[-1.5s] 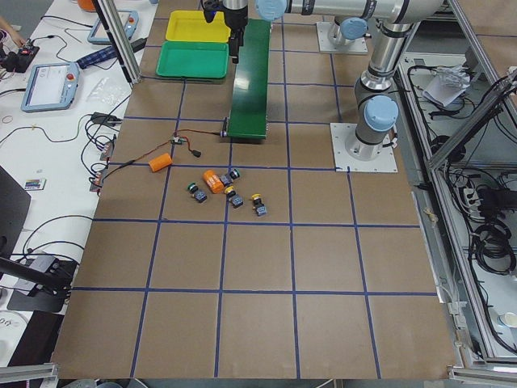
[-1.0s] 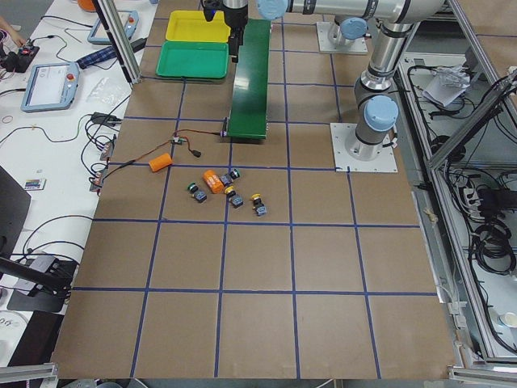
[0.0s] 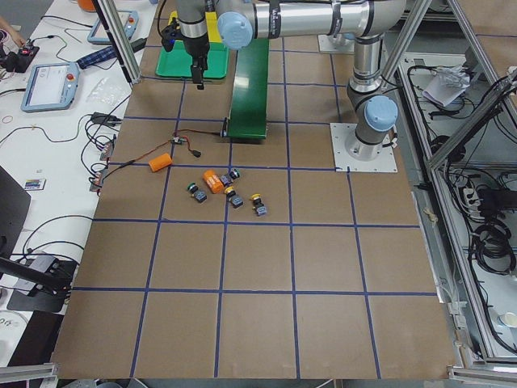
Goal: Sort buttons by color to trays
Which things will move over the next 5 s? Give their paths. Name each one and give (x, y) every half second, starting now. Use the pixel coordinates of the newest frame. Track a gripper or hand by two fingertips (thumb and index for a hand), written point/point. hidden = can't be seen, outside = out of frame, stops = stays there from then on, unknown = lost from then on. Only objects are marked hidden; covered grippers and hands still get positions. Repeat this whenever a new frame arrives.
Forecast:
plain orange cylinder: (160, 162) (160, 162) (160, 162) (160, 162) (160, 162) (167, 155) (178, 143) (200, 128) (231, 112) (240, 113) (249, 113)
robot's left gripper: (202, 89)/(205, 72) (175, 132)/(177, 112) (162, 155)/(161, 135) (161, 163)/(156, 145) (164, 169)/(157, 152) (163, 171)/(158, 158) (173, 157)/(168, 148) (210, 132)/(202, 126) (243, 111)/(232, 108) (252, 110)/(242, 109) (255, 113)/(243, 112)

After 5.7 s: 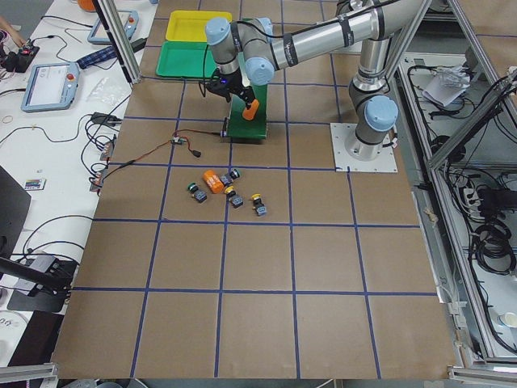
plain orange cylinder: (250, 109) hidden hidden (250, 100) (250, 97) (250, 94) (251, 92) (251, 89) (251, 86) (251, 83) (252, 80)
orange cylinder with white lettering: (213, 181) (213, 181) (213, 181) (213, 181) (213, 181) (213, 181) (213, 178) (213, 163) (223, 137) (236, 117) (241, 114)
person's hand: (25, 41)/(23, 46) (31, 31)/(33, 34) (34, 26)/(36, 29) (34, 26)/(36, 28) (34, 26)/(37, 28) (34, 26)/(37, 27) (33, 26)/(36, 28) (26, 28)/(30, 32) (28, 27)/(32, 30) (32, 28)/(35, 28) (30, 32)/(31, 35)
robot's left gripper: (249, 109)/(231, 103) (229, 141)/(220, 125) (206, 173)/(211, 153) (204, 189)/(216, 170) (210, 185)/(222, 167) (206, 185)/(220, 168) (206, 188)/(219, 174) (209, 175)/(217, 167) (214, 137)/(224, 131) (234, 114)/(245, 111) (240, 114)/(251, 111)

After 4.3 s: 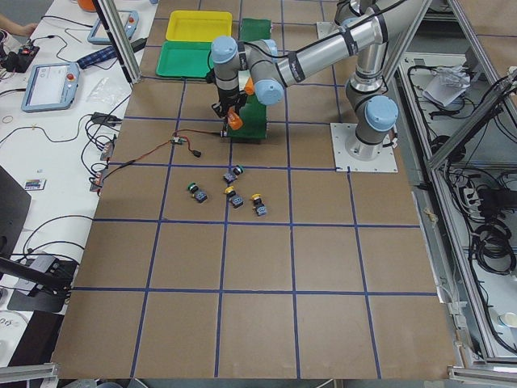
plain orange cylinder: (251, 84) (252, 81) (252, 79) (252, 76) (252, 74) (252, 71) (252, 68) (253, 66) (253, 63) hidden hidden
orange cylinder with white lettering: (233, 119) (239, 116) (244, 112) hidden hidden hidden hidden hidden (248, 95) hidden hidden
green push button: (233, 174) (233, 174) (233, 174) (233, 174) (233, 174) (233, 174) (233, 174) (233, 174) (233, 174) (236, 148) (239, 122)
person's hand: (33, 26)/(37, 25) (31, 30)/(33, 32) (29, 35)/(28, 39) (28, 37)/(26, 43) (28, 37)/(26, 43) (28, 37)/(27, 43) (30, 32)/(31, 35) (33, 27)/(36, 27) (35, 22)/(40, 19) stops
robot's left gripper: (227, 121)/(237, 116) (239, 113)/(249, 110) (240, 114)/(253, 111) (227, 112)/(244, 102) (229, 151)/(241, 134) (234, 170)/(234, 150) (236, 179)/(227, 161) (238, 185)/(230, 169) (236, 179)/(232, 172) (236, 155)/(231, 149) (242, 118)/(236, 113)

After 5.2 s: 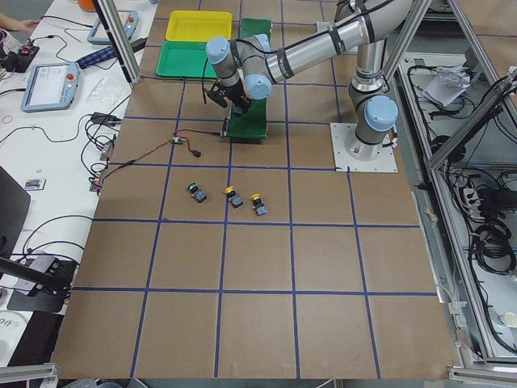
plain orange cylinder: hidden hidden (254, 53) (254, 51) (254, 49) (254, 47) (254, 44) (255, 42) (255, 40) stops
green push button: (240, 109) hidden hidden hidden hidden (247, 98) (247, 96) (248, 94) hidden hidden hidden
green push button: (197, 192) (197, 192) (197, 192) (197, 192) (197, 192) (197, 192) (197, 188) (205, 167) (221, 137) (236, 118) (242, 113)
person's hand: (34, 22)/(40, 20) (27, 17)/(36, 24) (19, 12)/(32, 27) (21, 17)/(30, 31) (24, 26)/(28, 36) (27, 34)/(27, 41) stops
robot's left gripper: (246, 113)/(239, 108) (249, 113)/(240, 107) (233, 131)/(222, 115) (207, 163)/(210, 142) (192, 194)/(206, 176) (191, 202)/(207, 185) (196, 198)/(204, 189) (204, 174)/(211, 167) (220, 138)/(228, 133) (234, 123)/(243, 120) (240, 117)/(249, 115)

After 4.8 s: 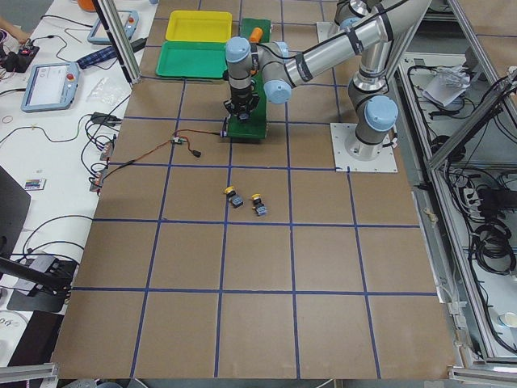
plain orange cylinder: (255, 36) (256, 34) (256, 32) (256, 30) (256, 27) (256, 25) (257, 24) (257, 22) (257, 20) stops
orange cylinder with white lettering: hidden hidden (252, 58) (252, 56) (253, 54) (253, 52) (253, 49) (253, 47) (253, 45) hidden hidden
green push button: (242, 114) (242, 112) (242, 110) (243, 107) (243, 104) (243, 101) (243, 99) (243, 96) (244, 94) hidden hidden
yellow push button: (233, 197) (233, 197) (233, 197) (233, 197) (233, 197) (234, 196) (234, 192) (234, 169) (236, 129) (241, 118) (245, 111)
robot's left gripper: (239, 119)/(248, 116) (233, 114)/(251, 110) (217, 134)/(238, 124) (216, 181)/(236, 168) (218, 195)/(238, 182) (223, 200)/(241, 189) (230, 200)/(239, 194) (228, 172)/(237, 168) (235, 128)/(244, 125) (240, 115)/(249, 113) (226, 118)/(247, 115)

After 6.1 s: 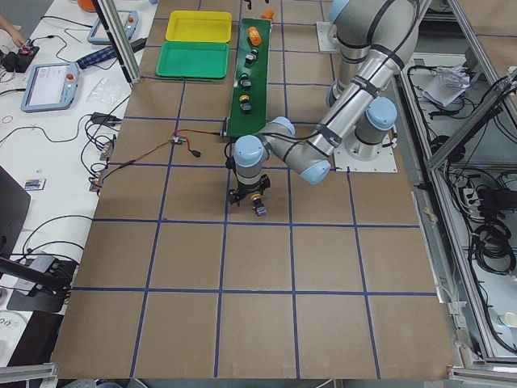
green push button: (251, 57) (251, 54) (251, 52) (252, 50) hidden hidden hidden hidden hidden hidden (219, 58)
green push button: (245, 82) (245, 79) (245, 77) (246, 74) hidden hidden hidden (247, 64) (247, 62) stops
yellow push button: (245, 104) (245, 101) (245, 98) (246, 95) hidden hidden hidden (247, 84) (247, 82) (248, 80) (248, 78)
yellow push button: (258, 205) (259, 205) (259, 205) (248, 179) (245, 152) (246, 126) (246, 112) (245, 110) (245, 108) (245, 105) (246, 103)
robot's left gripper: (239, 204)/(260, 194) (246, 212)/(267, 202) (252, 208)/(266, 201) (244, 191)/(253, 187) (234, 132)/(244, 130) (240, 113)/(248, 111) (236, 112)/(251, 109) (228, 88)/(246, 79) (245, 66)/(254, 50) (253, 67)/(258, 52) (253, 65)/(257, 51)
robot's right gripper: (251, 11)/(267, 5) (246, 29)/(262, 24) (243, 39)/(260, 34) (244, 46)/(261, 42) (246, 50)/(263, 46) (248, 50)/(260, 47) (244, 45)/(254, 43) (228, 39)/(239, 38) (215, 49)/(225, 49) (212, 53)/(224, 53) (216, 48)/(233, 47)

